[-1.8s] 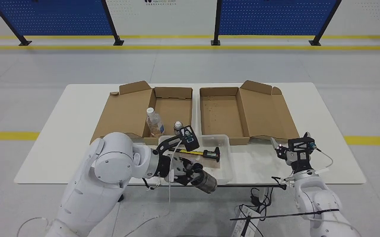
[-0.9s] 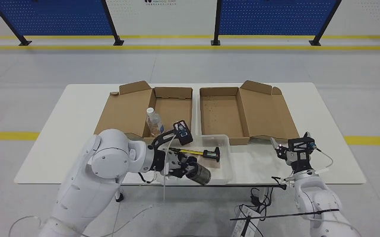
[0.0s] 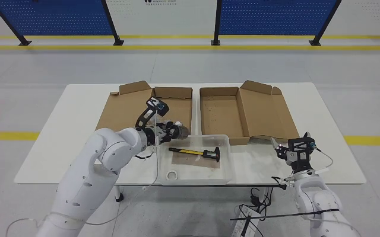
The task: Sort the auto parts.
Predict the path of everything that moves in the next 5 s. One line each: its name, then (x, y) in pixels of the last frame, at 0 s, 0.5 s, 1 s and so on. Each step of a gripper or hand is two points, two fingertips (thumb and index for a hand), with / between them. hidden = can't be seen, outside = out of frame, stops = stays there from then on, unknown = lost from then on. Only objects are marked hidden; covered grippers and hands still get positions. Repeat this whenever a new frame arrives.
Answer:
dark cylindrical cup: (178, 132) (164, 125) (163, 123) (163, 123) (163, 125) (164, 128) stops
left gripper: (173, 126)/(175, 134) (158, 121)/(164, 127) (157, 119)/(165, 124) (157, 120)/(166, 123) (157, 122)/(167, 125) (158, 126)/(168, 129) (159, 128)/(169, 131) (157, 127)/(171, 130) (151, 123)/(177, 126) (148, 120)/(178, 124) (138, 125)/(170, 130)

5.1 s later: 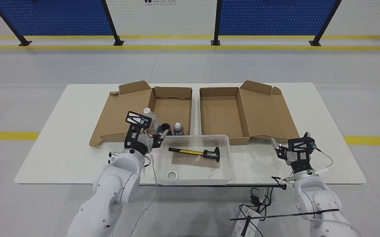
left gripper: (135, 127)/(167, 131) (116, 131)/(149, 133) (99, 135)/(134, 134) (93, 136)/(128, 134) stops
right gripper: (271, 137)/(307, 132) (271, 137)/(307, 132) (270, 137)/(306, 131) (264, 133)/(300, 121) (251, 140)/(282, 113) (249, 159)/(268, 124) (248, 161)/(265, 125) (233, 161)/(248, 127) (210, 165)/(223, 136) (197, 167)/(208, 140) (195, 167)/(208, 141)

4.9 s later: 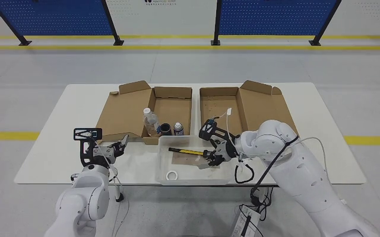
right gripper: (198, 167)/(210, 140) (185, 168)/(199, 143) (180, 164)/(197, 145) (179, 166)/(196, 147) (180, 168)/(197, 149) (179, 169)/(196, 151) (175, 175)/(192, 160) (174, 176)/(189, 163) (170, 177)/(183, 166) stops

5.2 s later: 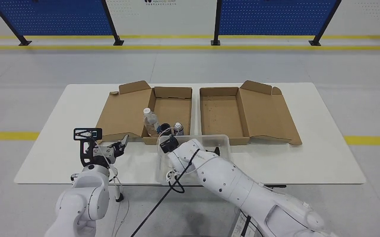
white tape roll: (172, 175) (172, 176) (173, 176) hidden hidden (171, 175) (171, 174) (172, 169) (170, 162) (168, 158) (169, 158)
right gripper: (172, 177)/(182, 166) (172, 177)/(182, 168) (172, 178)/(182, 169) (169, 178)/(178, 170) (168, 178)/(176, 171) (168, 178)/(175, 171) (168, 177)/(175, 170) (170, 172)/(176, 166) (169, 165)/(173, 157) (168, 162)/(171, 153) (168, 162)/(171, 153)

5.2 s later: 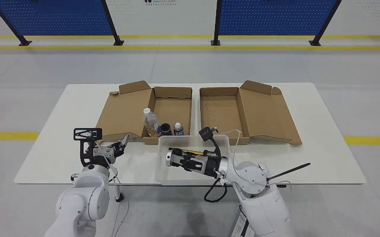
white tape roll: (169, 158) (182, 143) (207, 127) (220, 119) (222, 118) (221, 118) (220, 124) (221, 129) (219, 130) stops
right gripper: (168, 162)/(171, 152) (181, 147)/(185, 138) (205, 130)/(211, 123) (218, 122)/(225, 116) (219, 120)/(227, 115) (218, 120)/(225, 115) (217, 126)/(225, 121) (217, 131)/(225, 126) (216, 131)/(224, 128) (214, 132)/(223, 128) (213, 132)/(226, 127)
human hand on the right: outside outside outside outside (369, 153)/(373, 162) outside outside outside (367, 174)/(369, 181) stops

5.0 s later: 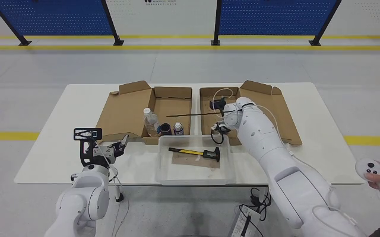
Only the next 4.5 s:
right gripper: (213, 132)/(226, 127) (211, 123)/(230, 117) (210, 125)/(232, 116) (210, 140)/(229, 128) (208, 153)/(224, 140) (208, 159)/(221, 146) (208, 160)/(218, 148) (207, 160)/(214, 150) (204, 161)/(209, 153) (203, 161)/(208, 154)

